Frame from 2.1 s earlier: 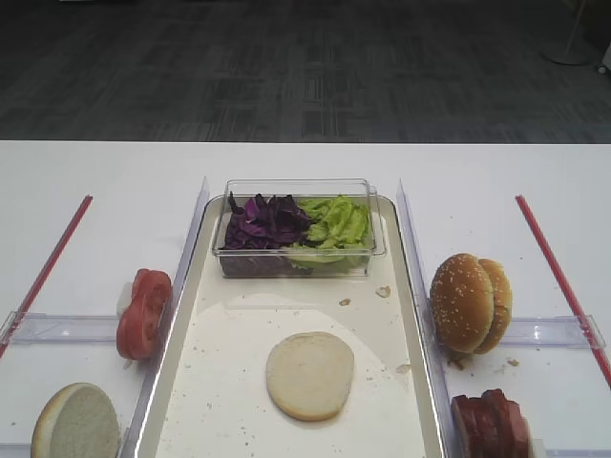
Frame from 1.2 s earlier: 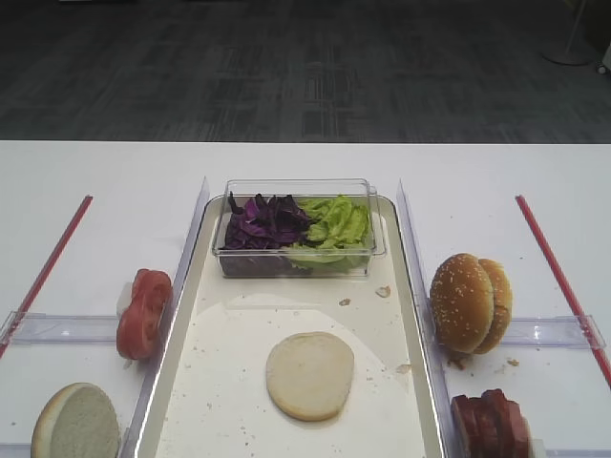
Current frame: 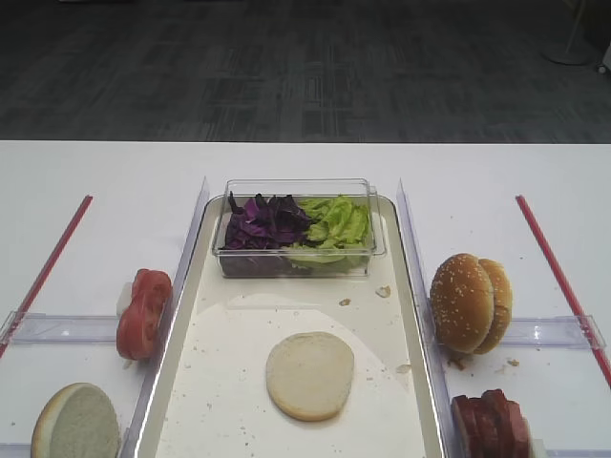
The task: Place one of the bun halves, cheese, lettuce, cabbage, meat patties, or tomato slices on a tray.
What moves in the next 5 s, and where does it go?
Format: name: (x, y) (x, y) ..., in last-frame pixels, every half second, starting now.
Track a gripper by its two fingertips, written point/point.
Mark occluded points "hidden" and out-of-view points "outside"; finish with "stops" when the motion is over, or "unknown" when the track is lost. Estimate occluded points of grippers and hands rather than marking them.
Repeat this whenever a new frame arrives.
robot's right gripper: outside outside outside outside outside outside outside (551, 206)/outside (525, 199)/(582, 197) (531, 205)/(589, 204) (526, 205)/(584, 204)

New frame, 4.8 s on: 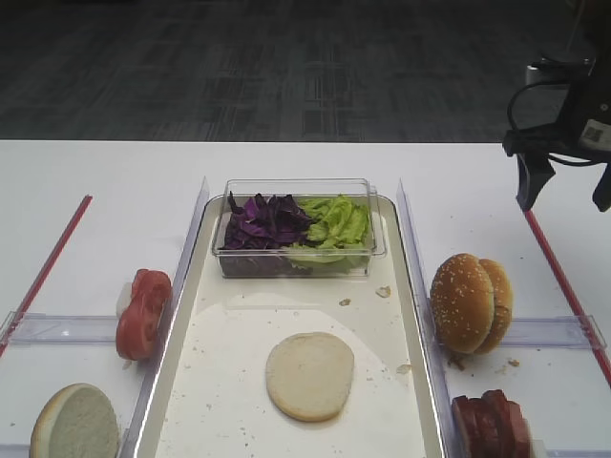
robot's right gripper: (531, 204)/(589, 204) (491, 205)/(548, 204) (423, 212)/(481, 213) (361, 211)/(417, 211) (313, 215)/(364, 214) (312, 223)/(362, 222) (310, 228)/(358, 227) (306, 230)/(353, 230) (310, 226)/(354, 224) (312, 242)/(351, 240) (328, 242)/(345, 241)

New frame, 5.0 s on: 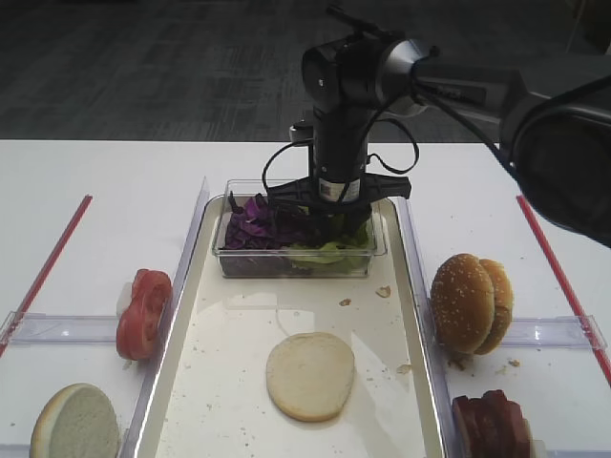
green lettuce leaf: (335, 226) (332, 222) (330, 221) (326, 219) (313, 207) (315, 198) (314, 192) (314, 204) (309, 228) (312, 263) (303, 314)
robot's right gripper: (328, 242)/(345, 241) (323, 219)/(331, 218) (323, 215)/(328, 214) (318, 208)/(323, 208) (309, 192)/(314, 192) (305, 166)/(311, 166) (316, 174)/(322, 173) (311, 186)/(317, 185) (305, 208)/(312, 208) (307, 241)/(314, 240) (294, 286)/(302, 285)

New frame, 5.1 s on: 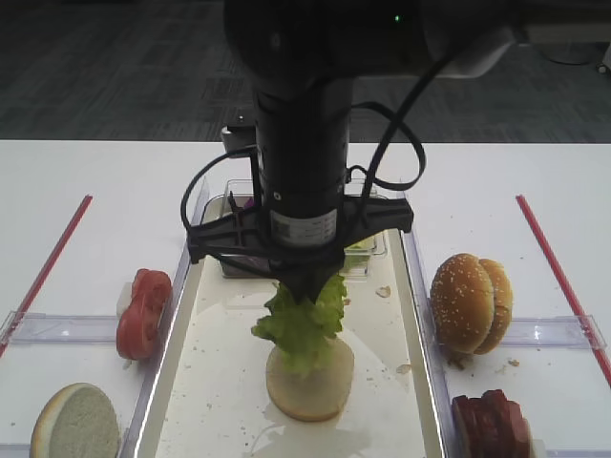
green lettuce leaf: (302, 322) (301, 351) (300, 369) (303, 377) (308, 384) (311, 386) (315, 386) (317, 382) stops
robot's right gripper: (296, 298)/(304, 296) (305, 346)/(312, 345) (291, 342)/(298, 340) (298, 358)/(305, 356) (301, 363)/(308, 361) (311, 364)/(318, 362) (300, 367)/(329, 359) (287, 353)/(345, 338) (284, 355)/(348, 339) (288, 344)/(351, 328) (306, 258)/(364, 252)

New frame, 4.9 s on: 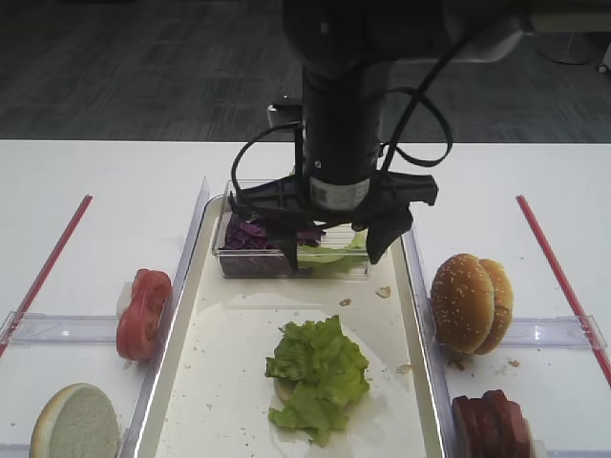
robot's right gripper: (300, 266)/(360, 259) (314, 214)/(366, 210) (357, 192)/(405, 189) (421, 176)/(469, 173) (484, 164)/(533, 167) (511, 174)/(558, 174) (545, 223)/(597, 222) (587, 280)/outside outside outside outside

